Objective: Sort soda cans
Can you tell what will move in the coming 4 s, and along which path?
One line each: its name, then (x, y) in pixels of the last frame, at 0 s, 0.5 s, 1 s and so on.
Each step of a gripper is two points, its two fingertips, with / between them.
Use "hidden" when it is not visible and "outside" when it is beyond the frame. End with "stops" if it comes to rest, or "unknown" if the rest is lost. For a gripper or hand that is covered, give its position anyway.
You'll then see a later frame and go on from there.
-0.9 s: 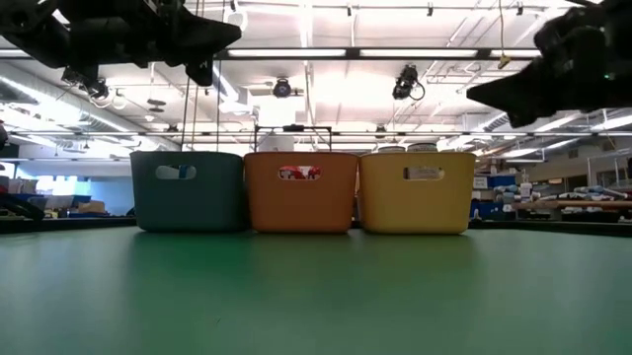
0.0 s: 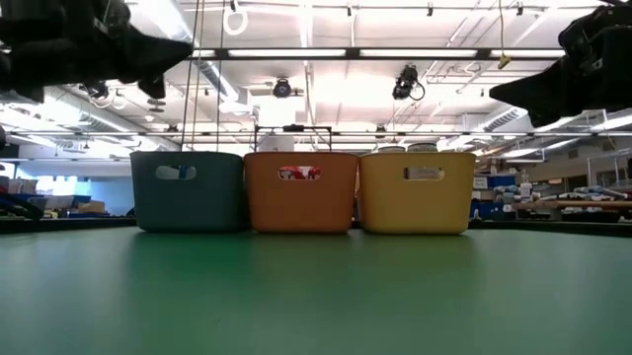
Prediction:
robot's left gripper: (192, 45)/(192, 45) (165, 53)/(165, 53) (166, 77)/(165, 77) (166, 87)/(166, 87) (167, 91)/(166, 91) (170, 100)/(170, 100) stops
robot's right gripper: (490, 95)/(490, 95) (489, 96)/(489, 96) (485, 106)/(485, 106) (480, 122)/(480, 122) (478, 124)/(478, 124) (476, 133)/(476, 133) stops

